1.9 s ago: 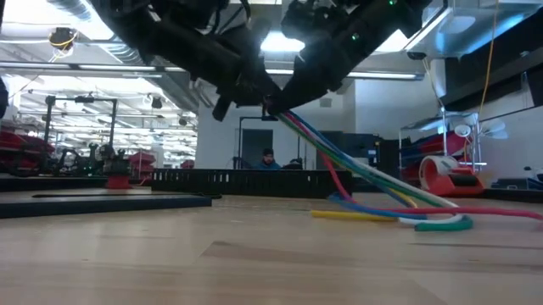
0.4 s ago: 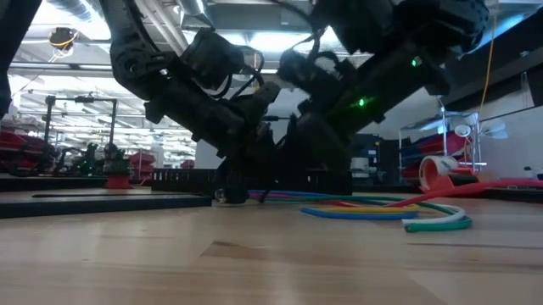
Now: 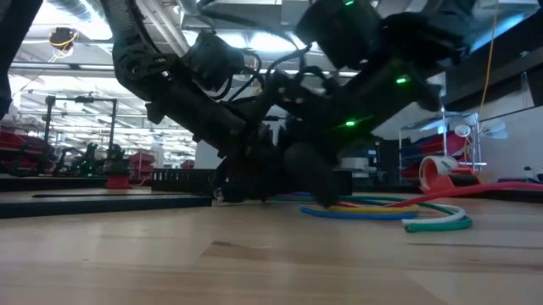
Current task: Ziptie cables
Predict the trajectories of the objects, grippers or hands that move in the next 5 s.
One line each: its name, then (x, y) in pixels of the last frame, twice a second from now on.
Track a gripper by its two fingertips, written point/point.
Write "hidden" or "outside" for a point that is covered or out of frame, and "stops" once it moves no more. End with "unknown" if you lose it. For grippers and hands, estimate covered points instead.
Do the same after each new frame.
multicolored cable bundle: (373, 204) (370, 204) (373, 201) (348, 191) (328, 184) (313, 181) (303, 186) (304, 195) (311, 190) (319, 187) (325, 190)
black zip tie: (276, 169) (273, 169) (287, 165) (292, 148) (294, 142) (290, 152) (286, 161) (287, 158) (296, 142) (301, 132) (305, 132)
robot's left gripper: (290, 174)/(290, 174) (287, 178)/(287, 178) (294, 159)/(294, 159) (293, 145)/(293, 145) (280, 162)/(280, 162) (275, 168)/(275, 168) (279, 168)/(279, 168) (286, 158)/(286, 158) (299, 136)/(299, 136) (304, 125)/(304, 125) (308, 109)/(308, 109)
robot's right gripper: (247, 192)/(250, 183) (229, 213)/(231, 207) (237, 188)/(237, 188) (224, 132)/(224, 132) (219, 108)/(219, 108) (215, 99)/(215, 99) (251, 131)/(253, 131) (328, 111)/(327, 109) (306, 139)/(311, 147) (289, 138)/(290, 143) (288, 166)/(289, 166)

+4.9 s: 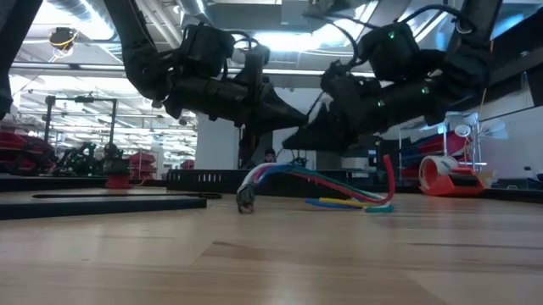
multicolored cable bundle: (321, 187) (343, 200) stops
black zip tie: (305, 130) (308, 140) (316, 129) (320, 123) (320, 122) (323, 122) (327, 123) (327, 123) (326, 122) (328, 123) (335, 127)
black zip tie: (132, 196) (132, 196) (132, 196) (132, 196) (132, 196) (134, 196) (138, 196) (127, 196) (137, 194) (151, 147) (133, 115)
robot's left gripper: (305, 119)/(305, 119) (309, 95)/(309, 95) (290, 104)/(289, 93) (259, 55)/(259, 48) (210, 128)/(208, 123) (203, 184)/(201, 183) (205, 200)/(203, 200) (192, 180)/(189, 179) (187, 207)/(186, 208) (205, 152)/(205, 152) (198, 119)/(198, 119)
robot's right gripper: (283, 146)/(283, 147) (307, 205)/(307, 205) (305, 157)/(306, 160) (319, 114)/(321, 110) (318, 107)/(325, 112) (331, 120)/(338, 125) (354, 140)/(356, 141) (356, 142)/(357, 142) (344, 135)/(346, 135) (344, 143)/(344, 146) (354, 163)/(343, 163)

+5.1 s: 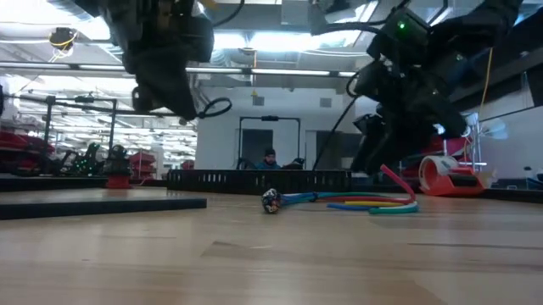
multicolored cable bundle: (346, 200) (346, 200) (349, 201) (368, 196) (364, 174) (361, 152) (361, 152) (359, 151) (346, 147) (326, 176) (321, 183)
black zip tie: (337, 128) (325, 122) (329, 122) (352, 115) (371, 97) (391, 80) (391, 77) (391, 77) (373, 67) (349, 137) (341, 152)
black zip tie: (127, 110) (128, 105) (125, 104) (133, 106) (167, 110) (200, 114) (203, 112) (204, 109) (204, 112) (215, 142) (231, 163)
robot's left gripper: (192, 118)/(192, 118) (204, 107)/(204, 107) (193, 103)/(193, 103) (203, 105)/(203, 105) (241, 86)/(241, 86) (247, 86)/(247, 86) (250, 80)/(250, 80) (248, 81)/(248, 81) (250, 80)/(250, 80) (248, 116)/(248, 116) (255, 148)/(255, 148)
robot's right gripper: (363, 171)/(352, 171) (319, 143)/(302, 134) (281, 219)/(263, 210) (290, 206)/(289, 206) (284, 124)/(284, 124) (287, 93)/(287, 93) (286, 89)/(286, 89) (289, 88)/(289, 88) (270, 70)/(270, 70) (265, 80)/(265, 84) (265, 81)/(265, 89)

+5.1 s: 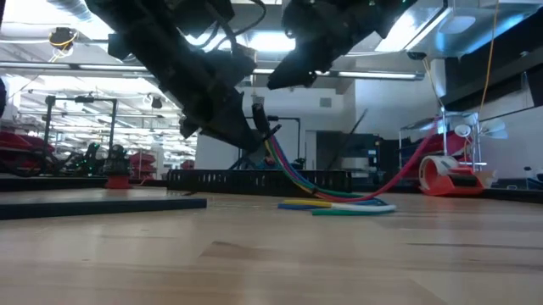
multicolored cable bundle: (321, 183) (324, 182) (324, 182) (302, 168) (290, 172) (293, 178) (297, 182) (299, 174) (302, 175) (320, 185) (345, 189)
black zip tie: (341, 152) (339, 155) (339, 157) (294, 162) (293, 163) (298, 154) (308, 145) (331, 141) (326, 146) (323, 153) (323, 162)
black zip tie: (233, 165) (241, 160) (243, 159) (229, 168) (209, 163) (199, 164) (196, 158) (226, 116) (228, 115) (249, 117) (255, 131)
robot's left gripper: (255, 149)/(255, 149) (262, 143)/(262, 143) (265, 140)/(265, 140) (251, 154)/(251, 154) (252, 147)/(252, 147) (243, 143)/(243, 143) (244, 134)/(244, 134) (264, 94)/(264, 94) (265, 94)/(265, 94) (259, 84)/(259, 84) (257, 85)/(257, 85)
robot's right gripper: (269, 77)/(268, 85) (271, 88)/(265, 91) (258, 116)/(255, 117) (260, 72)/(260, 73) (296, 84)/(291, 88) (318, 111)/(303, 111) (287, 86)/(290, 109) (264, 81)/(272, 106) (264, 93)/(268, 102) (275, 112)/(275, 113) (291, 155)/(291, 155)

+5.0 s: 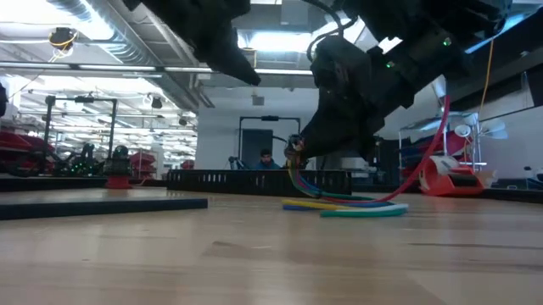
multicolored cable bundle: (347, 189) (347, 189) (347, 189) (347, 189) (356, 195) (352, 198) (347, 200) (343, 201) (342, 201) (325, 177) (304, 146)
black zip tie: (323, 163) (323, 163) (323, 163) (323, 163) (329, 138) (326, 126) (325, 121) (328, 118) (330, 121) (328, 99) (325, 69)
black zip tie: (255, 132) (254, 132) (242, 128) (214, 112) (258, 124) (246, 147) (230, 157) (224, 158) (229, 166) (231, 125) (232, 72)
robot's left gripper: (257, 84)/(257, 84) (275, 109)/(272, 101) (287, 144)/(280, 150) (285, 140)/(285, 140) (275, 133)/(275, 133) (266, 128)/(264, 128) (219, 82)/(218, 71) (213, 110)/(217, 92) (247, 193)/(263, 187) (256, 218)/(266, 217) (265, 107)/(267, 106)
robot's right gripper: (291, 154)/(291, 155) (290, 153)/(290, 153) (290, 152)/(290, 153) (290, 152)/(290, 153) (304, 219)/(304, 219) (286, 187)/(291, 191) (292, 74)/(293, 82) (363, 98)/(357, 101) (386, 133)/(374, 135) (392, 142)/(379, 143) (367, 131)/(362, 132)

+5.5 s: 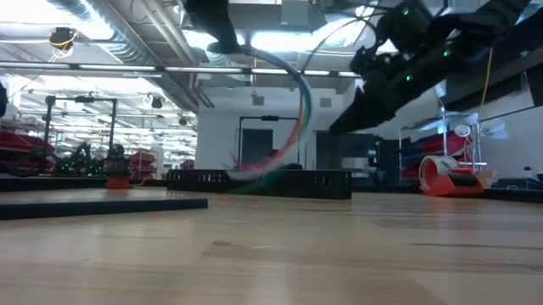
multicolored cable bundle: (283, 116) (246, 93) (239, 97) (233, 122) (232, 172) (232, 172) (233, 171) (237, 164) (240, 146) (239, 79) (239, 67)
black zip tie: (322, 40) (295, 45) (276, 53) (273, 88) (273, 141) (273, 141) (275, 136) (282, 116) (287, 90) (283, 43) (280, 34)
black zip tie: (232, 19) (230, 7) (229, 12) (222, 53) (195, 169) (195, 169) (196, 163) (200, 131) (205, 92) (215, 20) (217, 6)
black slotted tray: (259, 183) (259, 183) (242, 183) (208, 183) stops
robot's left gripper: (235, 49)/(235, 49) (213, 15)/(213, 15) (215, 14)/(215, 13) outside (209, 13)/(209, 12) (180, 120)/(180, 118) (183, 184)/(183, 183) (177, 202)/(176, 203) (204, 88)/(204, 88) (211, 28)/(211, 27) (210, 27)/(210, 27)
robot's right gripper: (330, 131)/(333, 134) (321, 184)/(326, 184) (339, 200)/(339, 200) (352, 196)/(351, 196) (324, 130)/(322, 131) (322, 128)/(324, 133) (320, 127)/(325, 134) (320, 127)/(325, 134) (317, 87)/(324, 97) (277, 65)/(279, 82) (267, 45)/(268, 64)

